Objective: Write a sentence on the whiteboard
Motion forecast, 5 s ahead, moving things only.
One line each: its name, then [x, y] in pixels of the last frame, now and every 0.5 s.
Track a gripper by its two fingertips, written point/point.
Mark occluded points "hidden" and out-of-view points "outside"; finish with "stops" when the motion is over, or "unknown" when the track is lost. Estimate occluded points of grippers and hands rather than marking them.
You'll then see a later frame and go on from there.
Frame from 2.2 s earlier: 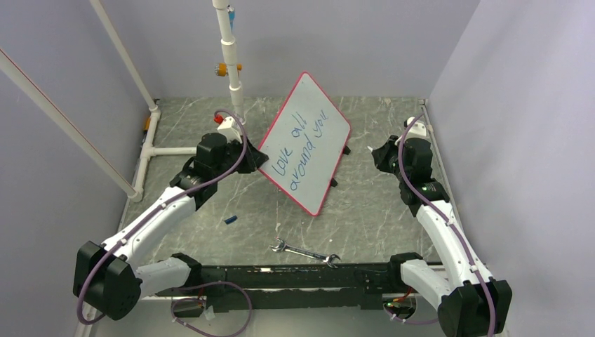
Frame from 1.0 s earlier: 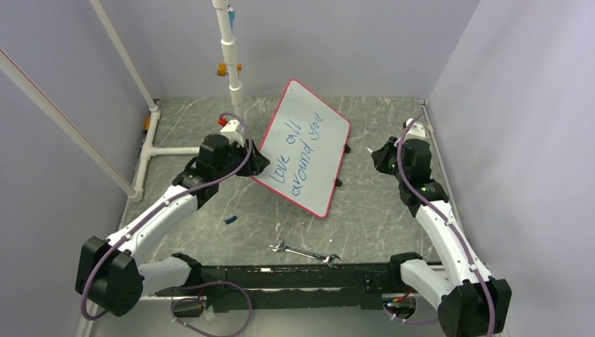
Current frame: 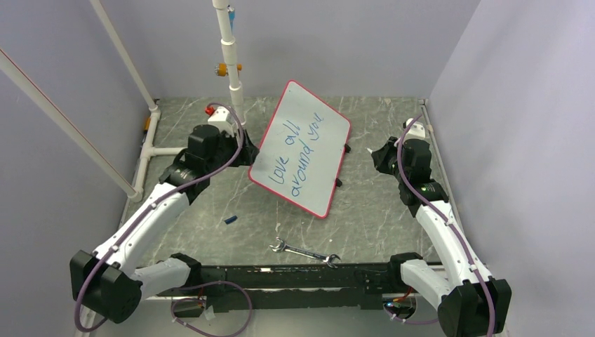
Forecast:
white marker pen: [383, 156] [378, 157] [376, 157] [376, 158] [376, 158] [376, 159] [376, 159] [370, 158] [364, 158] [357, 157] [340, 158]
blue marker cap: [231, 220] [231, 220] [231, 220] hidden hidden hidden hidden hidden hidden [253, 169] [271, 169]
robot's left gripper: [240, 148]/[258, 149] [208, 178]/[228, 177] [218, 215]/[234, 213] [226, 218]/[240, 216] [240, 225]/[249, 224] [237, 223]/[248, 221] [245, 220]/[245, 220] [244, 211]/[244, 211] [238, 194]/[238, 194] [251, 167]/[251, 167] [272, 173]/[272, 173]
robot's right gripper: [374, 154]/[377, 154] [369, 155]/[371, 156] [368, 152]/[370, 153] [368, 153]/[370, 153] [368, 153]/[370, 153] [369, 155]/[371, 155] [369, 155]/[371, 155] [363, 154]/[365, 154] [359, 155]/[361, 155] [352, 153]/[354, 153] [332, 155]/[333, 155]

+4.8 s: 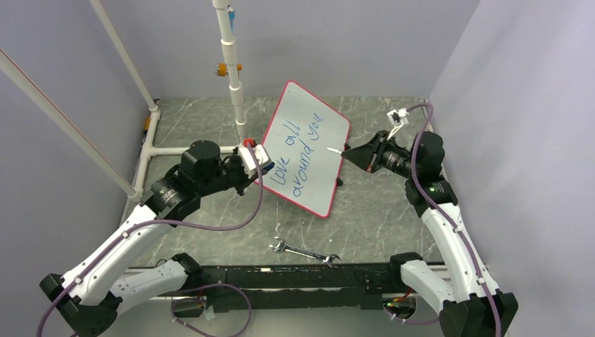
white marker pen: [349, 155] [322, 162] [311, 170] [305, 173] [303, 175] [304, 173] [304, 172] [302, 174] [300, 177] [295, 181] [289, 184]
blue marker cap: [269, 167] [276, 174] [278, 176] [278, 177] [278, 177] [277, 178] [277, 178] [276, 179] [278, 184] [276, 187] [272, 191]
robot's left gripper: [267, 170]/[267, 170] [274, 178]/[274, 178] [275, 179]/[275, 179] [275, 180]/[275, 180] [275, 180]/[275, 180] [274, 180]/[274, 180] [274, 180]/[274, 180] [274, 181]/[274, 181] [276, 186]/[276, 186] [275, 190]/[275, 190] [272, 194]/[272, 194]
robot's right gripper: [343, 153]/[344, 152] [314, 161]/[314, 160] [307, 168]/[307, 167] [301, 173]/[302, 172] [299, 174]/[299, 173] [299, 172]/[300, 171] [300, 172]/[300, 171] [298, 174]/[299, 173] [295, 177]/[296, 176] [288, 182]/[289, 181] [284, 186]/[285, 185]

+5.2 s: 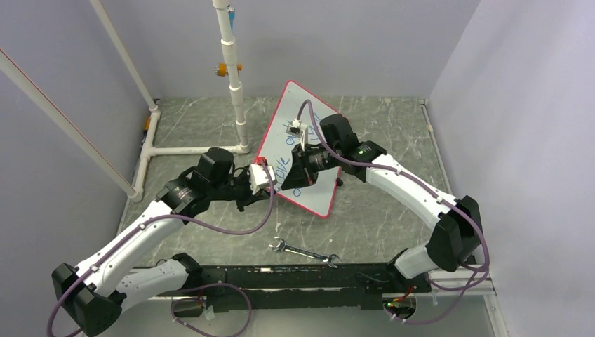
white marker pen: [287, 185] [280, 193] [278, 195] [280, 194] [282, 192] [282, 192] [278, 184] [258, 173] [222, 178] hidden [239, 207]
blue marker cap: [271, 193] [263, 200] [260, 204] hidden hidden hidden hidden hidden hidden hidden [238, 223]
robot's left gripper: [270, 196]/[270, 196] [261, 205]/[261, 205] [258, 208]/[258, 208] [270, 190]/[272, 199] [272, 190]/[274, 198] [276, 197]/[276, 197] [275, 190]/[275, 190] [257, 186]/[257, 186] [228, 198]/[228, 198] [235, 213]/[235, 213] [232, 213]/[245, 212]
robot's right gripper: [281, 188]/[281, 187] [270, 197]/[271, 196] [266, 200]/[267, 198] [271, 196]/[272, 195] [276, 194]/[277, 193] [276, 194]/[277, 192] [279, 189]/[293, 170] [301, 166]/[323, 150] [306, 162]/[330, 150] [312, 162]/[337, 151] [314, 163]/[340, 152]

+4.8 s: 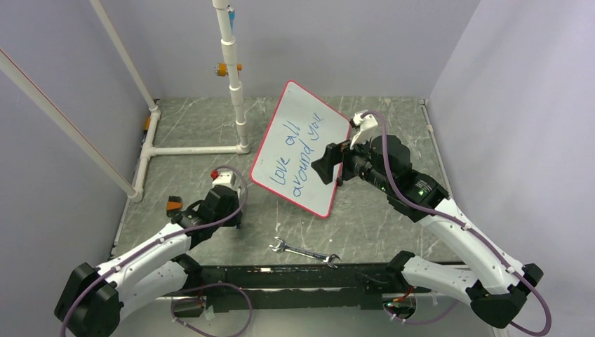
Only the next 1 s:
robot's left gripper: [236, 213]/[241, 213] [226, 212]/[250, 211] [213, 186]/[240, 188]
robot's right gripper: [313, 163]/[338, 152] [316, 164]/[342, 153] [330, 164]/[356, 156]

